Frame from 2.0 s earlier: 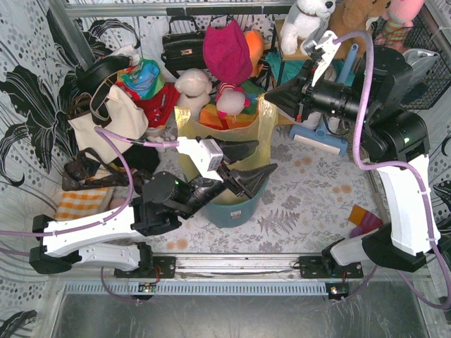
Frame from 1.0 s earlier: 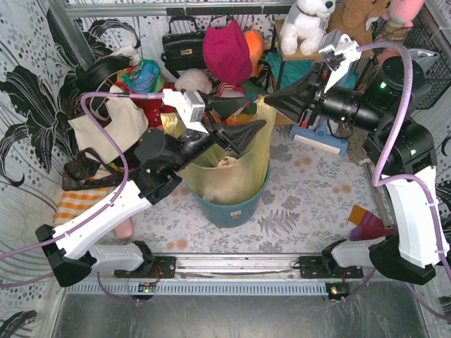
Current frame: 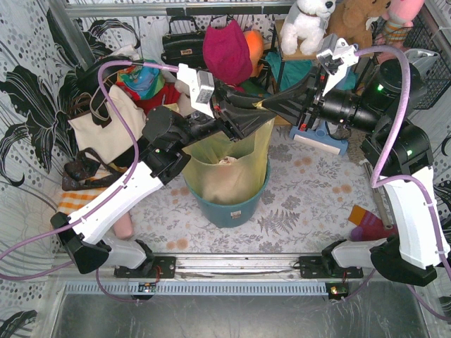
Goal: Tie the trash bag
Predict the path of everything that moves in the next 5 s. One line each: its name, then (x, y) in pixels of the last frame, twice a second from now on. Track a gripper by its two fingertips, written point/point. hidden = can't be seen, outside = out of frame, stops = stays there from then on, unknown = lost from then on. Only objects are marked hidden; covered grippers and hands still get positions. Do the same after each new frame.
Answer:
yellow trash bag: (225, 156) (226, 156) (226, 157) (220, 163) (218, 164) (218, 166) (218, 168) (219, 168) (221, 169) (222, 170) (224, 170)
robot's left gripper: (269, 97)/(273, 108) (271, 100)/(273, 107) (273, 106)/(273, 106) (268, 131)/(268, 131) (257, 154)/(257, 154) (251, 171)/(251, 171) stops
robot's right gripper: (263, 101)/(263, 101) (264, 102)/(264, 102) (264, 102)/(264, 102) (260, 101)/(264, 90) (236, 102)/(239, 91) (207, 111)/(211, 97) (172, 111)/(176, 94) (172, 111)/(173, 109) (169, 104)/(169, 104) (186, 106)/(186, 106) (201, 122)/(201, 122)

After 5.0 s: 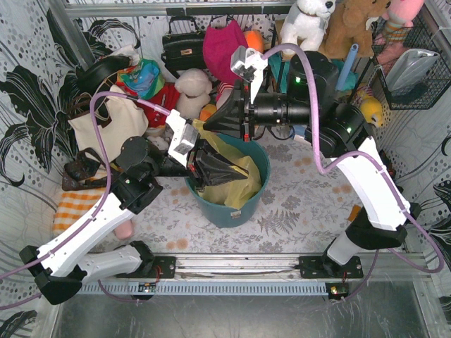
robot's left gripper: (248, 174)/(248, 174) (246, 177)/(246, 177) (245, 178)/(245, 178) (245, 178)/(245, 178) (245, 177)/(245, 177) (251, 161)/(251, 161) (250, 140)/(250, 140) (240, 130)/(240, 130) (227, 126)/(227, 126) (222, 124)/(222, 124) (226, 135)/(226, 135)
robot's right gripper: (204, 125)/(204, 125) (204, 135)/(207, 114) (189, 120)/(190, 106) (187, 124)/(188, 109) (187, 116)/(187, 116) (180, 99)/(180, 99) (206, 88)/(206, 88) (241, 105)/(241, 105) (235, 139)/(235, 139) (226, 159)/(226, 159) (236, 142)/(236, 142)

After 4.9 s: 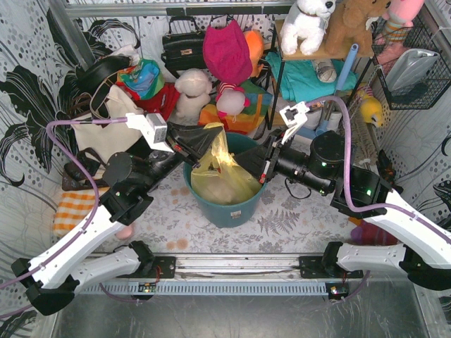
yellow trash bag: (223, 174) (228, 167) (223, 160) (229, 167) (225, 170) (220, 171) (219, 173) (219, 172) (220, 168) stops
robot's left gripper: (221, 126)/(221, 126) (242, 147)/(242, 147) (257, 135)/(257, 135) (245, 129)/(245, 129) (226, 124)/(226, 124) (213, 121)/(213, 121) (210, 120)/(210, 120) (210, 121)/(210, 121) (213, 124)/(213, 124) (204, 123)/(215, 135) (185, 128)/(202, 142)
robot's right gripper: (233, 157)/(233, 157) (216, 97)/(216, 97) (184, 78)/(184, 78) (223, 96)/(223, 96) (232, 119)/(232, 119) (230, 139)/(230, 139) (213, 162)/(213, 162) (199, 160)/(199, 160) (203, 152)/(203, 152) (215, 143)/(215, 143) (219, 143)/(219, 143)

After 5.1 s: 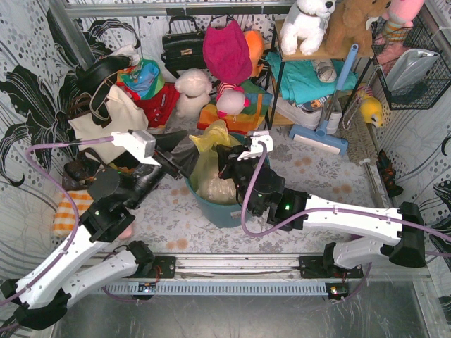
robot's left gripper: (189, 132)/(206, 145) (203, 142)/(210, 147) (206, 148)/(206, 148) (207, 154)/(207, 154) (208, 154)/(208, 154) (210, 155)/(210, 155) (194, 150)/(202, 156) (178, 124)/(195, 131) (184, 115)/(197, 124) (205, 124)/(212, 134) (208, 128)/(211, 133)
robot's right gripper: (218, 145)/(218, 145) (211, 149)/(211, 149) (204, 143)/(204, 143) (217, 131)/(217, 131) (218, 138)/(218, 138) (206, 145)/(206, 145) (205, 139)/(205, 139) (214, 140)/(214, 140) (220, 139)/(220, 139) (214, 146)/(214, 146) (209, 151)/(209, 151)

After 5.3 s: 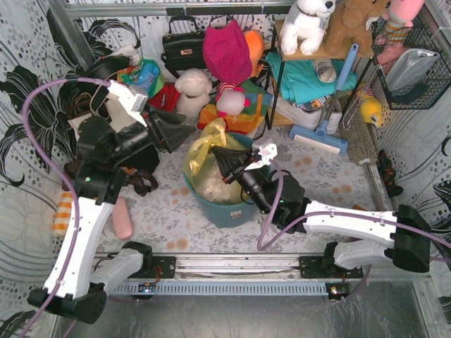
robot's left gripper: (185, 116)/(196, 127) (182, 142)/(191, 150) (186, 154)/(195, 162) (189, 154)/(190, 155) (191, 148)/(191, 148) (191, 147)/(191, 147) (192, 147)/(192, 147) (192, 147)/(192, 147) (192, 147)/(192, 147) (192, 148)/(193, 148) (212, 133)/(212, 133)
robot's right gripper: (212, 146)/(212, 146) (210, 142)/(210, 142) (209, 141)/(209, 141) (208, 137)/(208, 137) (228, 126)/(228, 126) (213, 136)/(228, 132) (225, 119)/(242, 114) (222, 116)/(237, 111) (227, 119)/(237, 115) (234, 115)/(234, 115) (202, 99)/(202, 99)

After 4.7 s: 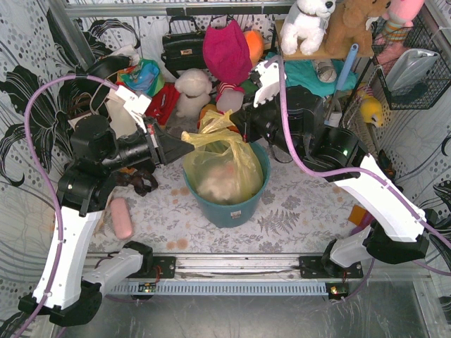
robot's left gripper: (194, 146)/(194, 147) (233, 133)/(233, 133) (263, 116)/(263, 116) (251, 130)/(251, 130) (234, 126)/(234, 126) (226, 120)/(226, 120) (217, 117)/(217, 117) stops
robot's right gripper: (231, 115)/(231, 115) (192, 93)/(192, 93) (179, 81)/(179, 81) (199, 102)/(199, 102) (227, 108)/(227, 108) (236, 121)/(236, 121) (239, 134)/(239, 134) (223, 153)/(223, 153) (205, 158)/(205, 158) (199, 161)/(199, 161) (211, 154)/(211, 154)

